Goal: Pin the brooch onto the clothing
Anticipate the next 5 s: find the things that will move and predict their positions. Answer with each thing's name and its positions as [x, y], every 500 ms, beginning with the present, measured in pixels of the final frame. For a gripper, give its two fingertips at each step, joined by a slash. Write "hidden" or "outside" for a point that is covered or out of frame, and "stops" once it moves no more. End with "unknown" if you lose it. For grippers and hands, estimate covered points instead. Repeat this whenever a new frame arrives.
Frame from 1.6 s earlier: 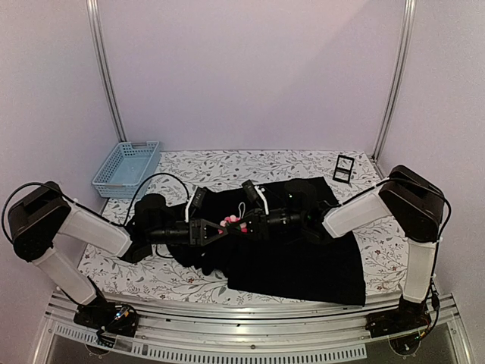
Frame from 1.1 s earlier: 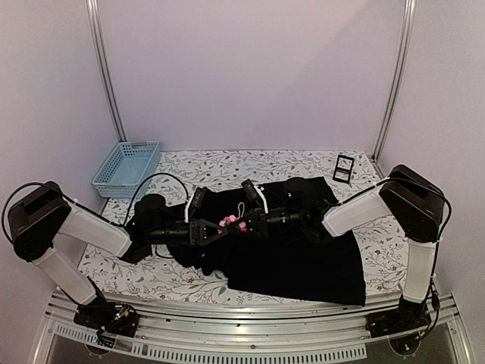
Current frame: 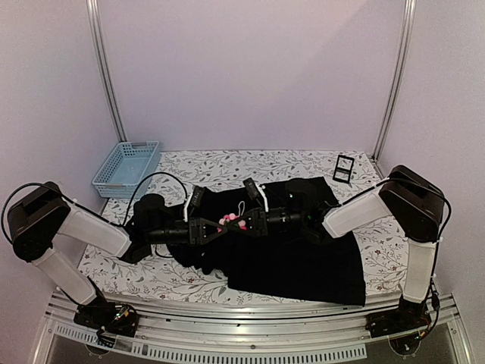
robot's right gripper: [229, 225]/[230, 224] [229, 224]/[230, 224] [229, 223]/[230, 222] [230, 222]/[232, 221] [231, 221]/[232, 221] [231, 222]/[233, 221] [231, 221]/[233, 220] [231, 223]/[233, 222] [230, 224]/[232, 223] [227, 233]/[231, 230] [230, 238]/[233, 232]

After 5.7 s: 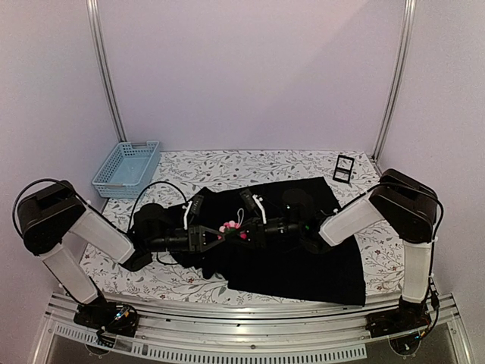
pink flower brooch: [232, 231] [232, 231] [232, 232] [233, 234] [236, 235] [236, 235] [236, 235] [237, 235] [239, 235] stops
robot's left gripper: [226, 236]/[227, 237] [227, 237]/[227, 237] [227, 238]/[227, 238] [228, 239]/[228, 239] [231, 241]/[232, 241] [231, 241]/[232, 241] [231, 241]/[231, 241] [231, 241]/[232, 241] stops
robot's right gripper: [227, 236]/[229, 234] [229, 235]/[230, 234] [229, 237]/[230, 236] [230, 237]/[231, 237] [233, 240]/[235, 239] [232, 240]/[234, 239] [233, 240]/[234, 239] [233, 239]/[235, 239] [234, 239]/[236, 238] stops

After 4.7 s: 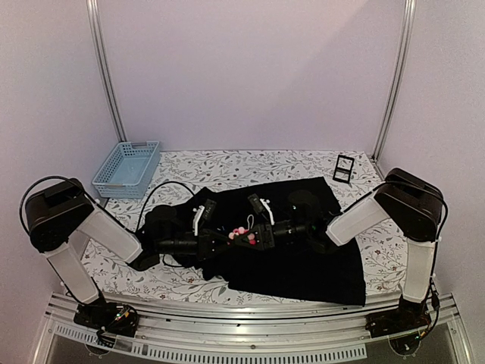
pink flower brooch: [242, 237] [242, 237] [243, 237] [243, 240] [243, 244] [241, 244] [241, 229] [243, 212] [242, 218] [239, 238] [236, 242]
robot's left gripper: [234, 243]/[235, 243] [234, 243]/[235, 243] [234, 244]/[235, 244] [235, 246]/[236, 247] [235, 249]/[235, 249] [231, 249]/[231, 249] [222, 233]/[222, 233] [224, 216]/[224, 216] [235, 214]/[235, 214] [229, 246]/[229, 246] [225, 242]/[225, 242]
robot's right gripper: [237, 239]/[239, 239] [238, 239]/[239, 239] [237, 239]/[239, 238] [238, 240]/[240, 238] [243, 247]/[245, 243] [243, 251]/[245, 244] [238, 229]/[245, 224] [243, 194]/[251, 188] [263, 201]/[274, 193] [264, 213]/[277, 206] [247, 255]/[257, 243]

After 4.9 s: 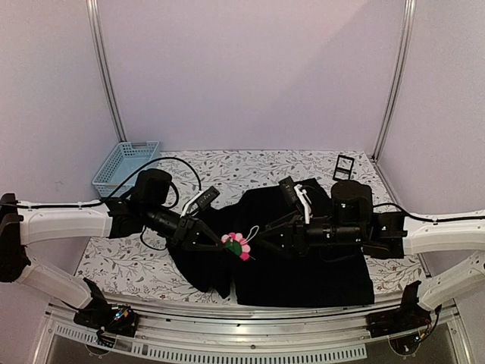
pink flower brooch: [236, 246] [236, 232] [236, 227] [236, 227] [244, 221] [248, 215] [246, 209] [245, 207] [247, 204] stops
robot's left gripper: [224, 247]/[224, 247] [225, 234]/[225, 234] [225, 231]/[225, 231] [225, 231]/[225, 231] [223, 217]/[221, 222] [231, 213]/[226, 225] [241, 214]/[235, 230] [243, 216]/[242, 221] [243, 217]/[243, 218] [244, 218]/[244, 219] [246, 215]/[246, 216]
robot's right gripper: [255, 239]/[265, 229] [232, 264]/[243, 249] [230, 238]/[237, 230] [229, 233]/[232, 231] [239, 227]/[241, 226] [245, 222]/[245, 220] [244, 215]/[244, 214] [242, 215]/[241, 214] [244, 213]/[243, 211] [242, 214]/[242, 209] [238, 209]/[243, 203]

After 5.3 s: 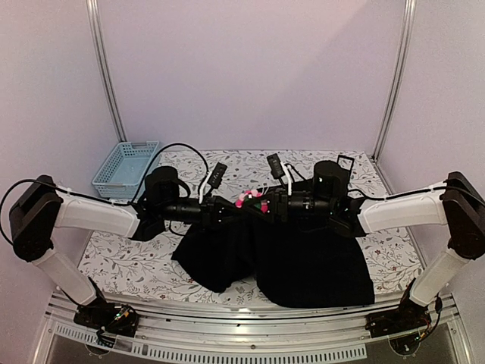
pink flower brooch: [252, 202] [254, 201] [256, 203] [256, 204] [258, 203] [263, 204] [262, 208] [261, 205] [261, 203] [263, 201] [264, 199]
robot's left gripper: [247, 214]/[247, 215] [250, 213]/[250, 214] [251, 214]/[251, 215] [251, 217]/[251, 218] [248, 209]/[248, 214] [252, 210]/[250, 217] [247, 206]/[246, 218] [255, 211]/[251, 224] [258, 210]/[256, 215] [258, 207]/[257, 211] [257, 211]/[257, 211]
robot's right gripper: [244, 204]/[248, 200] [248, 204]/[250, 202] [249, 205]/[251, 204] [250, 207]/[251, 207] [254, 206]/[254, 206] [256, 208]/[256, 208] [256, 214]/[255, 212] [254, 211]/[253, 210] [253, 210]/[253, 209] [254, 207]/[254, 205] [257, 205]/[257, 203]

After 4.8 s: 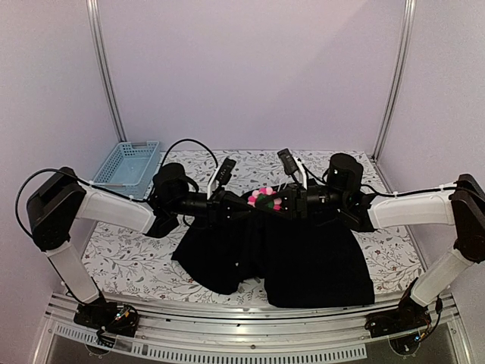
robot's right gripper: [257, 205]/[257, 202] [257, 207]/[257, 203] [261, 214]/[260, 209] [262, 213]/[262, 209] [261, 207]/[262, 205] [258, 206]/[260, 205] [258, 204]/[259, 204] [259, 204]/[260, 204] [259, 203]/[262, 203] [263, 207]/[267, 207] [268, 214]/[270, 211]

